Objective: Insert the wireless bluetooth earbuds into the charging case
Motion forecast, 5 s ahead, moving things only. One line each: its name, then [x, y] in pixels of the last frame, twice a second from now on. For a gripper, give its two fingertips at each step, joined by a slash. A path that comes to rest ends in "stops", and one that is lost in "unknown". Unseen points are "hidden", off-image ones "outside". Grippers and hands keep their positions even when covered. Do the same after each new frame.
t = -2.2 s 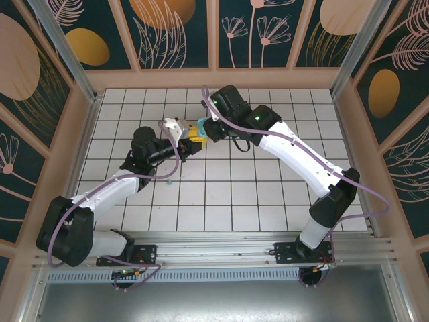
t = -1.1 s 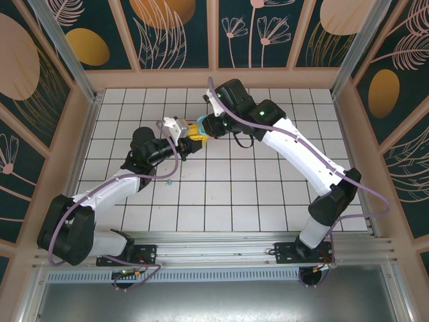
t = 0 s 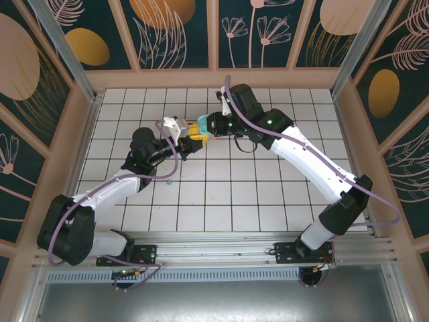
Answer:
blue charging case: [206, 125] [205, 124] [205, 123] [199, 122] [193, 126] [186, 132] [185, 138] [182, 140] [181, 141] [179, 143] [178, 144]
blue earbud: hidden hidden [210, 125] [204, 124] [198, 128] [191, 134] [190, 138] hidden hidden hidden hidden
blue earbud: [169, 182] [169, 182] [169, 182] [169, 182] [169, 182] [169, 182] [169, 182] [169, 182] [169, 183] [170, 183] [179, 183]
robot's left gripper: [203, 129]/[206, 135] [203, 129]/[206, 134] [203, 128]/[206, 134] [195, 126]/[199, 132] [189, 131]/[193, 137] [182, 137]/[187, 142] [179, 138]/[184, 144] [177, 142]/[181, 148] [176, 143]/[181, 149] [173, 144]/[178, 150] [172, 145]/[177, 151]
robot's right gripper: [210, 123]/[214, 123] [209, 123]/[215, 123] [208, 121]/[216, 121] [244, 103]/[251, 106] [202, 145]/[207, 146] [174, 157]/[178, 158] [170, 170]/[176, 171] [168, 175]/[174, 176] [167, 179]/[175, 180] [168, 180]/[174, 181] [172, 182]/[175, 182]

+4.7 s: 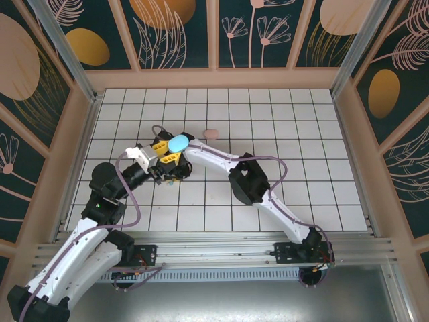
blue charging case: [178, 144] [179, 144] [188, 141] [196, 140] [200, 134] [199, 131] [198, 130] [197, 131] [200, 138] stops
blue earbud: [170, 183] [186, 182] [227, 178] stops
robot's left gripper: [173, 144]/[177, 151] [174, 145]/[179, 151] [183, 142]/[187, 147] [191, 142]/[194, 147] [197, 137]/[200, 142] [195, 133]/[198, 139] [193, 132]/[197, 137] [193, 134]/[197, 139] [195, 140]/[198, 145] stops
robot's right gripper: [170, 181]/[174, 181] [187, 180]/[189, 180] [228, 175]/[233, 176] [224, 144]/[228, 144] [208, 146]/[209, 146] [204, 142]/[204, 141] [205, 137]/[206, 137] [206, 136]/[207, 136] [202, 125]/[203, 125] [208, 147]/[209, 147] [202, 144]/[202, 144]

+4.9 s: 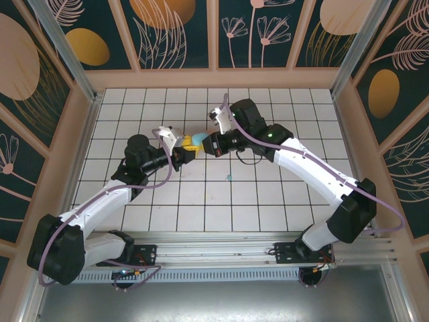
robot's right gripper: [202, 147]/[202, 146] [204, 134]/[205, 133] [201, 152]/[201, 152] [204, 142]/[204, 142] [202, 133]/[203, 132] [208, 128]/[209, 127] [236, 152]/[240, 154] [229, 168]/[234, 170] [227, 174]/[232, 175] [229, 177]/[233, 178] [231, 177]/[233, 177]

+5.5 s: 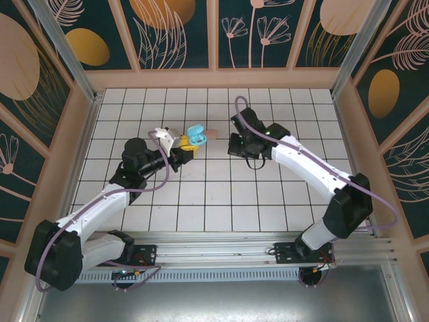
robot's right gripper: [235, 150]/[236, 150] [211, 138]/[211, 138] [203, 135]/[204, 135] [199, 139]/[200, 139] [196, 140]/[202, 139] [193, 137]/[201, 137] [198, 122]/[205, 122] [196, 126]/[202, 126] [220, 135]/[229, 136] [213, 130]/[221, 134] [205, 130]/[208, 132]

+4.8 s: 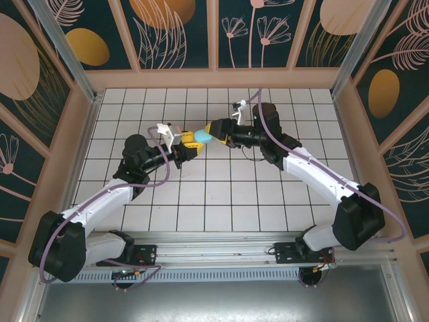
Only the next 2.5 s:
blue charging case: [203, 136] [203, 135] [220, 147] [212, 174] stops
robot's left gripper: [199, 137]/[202, 143] [199, 136]/[203, 143] [179, 128]/[198, 142] [166, 127]/[189, 137] [131, 129]/[157, 130] [113, 152]/[137, 147]
robot's right gripper: [206, 130]/[211, 135] [206, 130]/[208, 132] [223, 141]/[225, 143] [228, 150]/[235, 154] [267, 122]/[285, 129] [284, 134]/[307, 137]

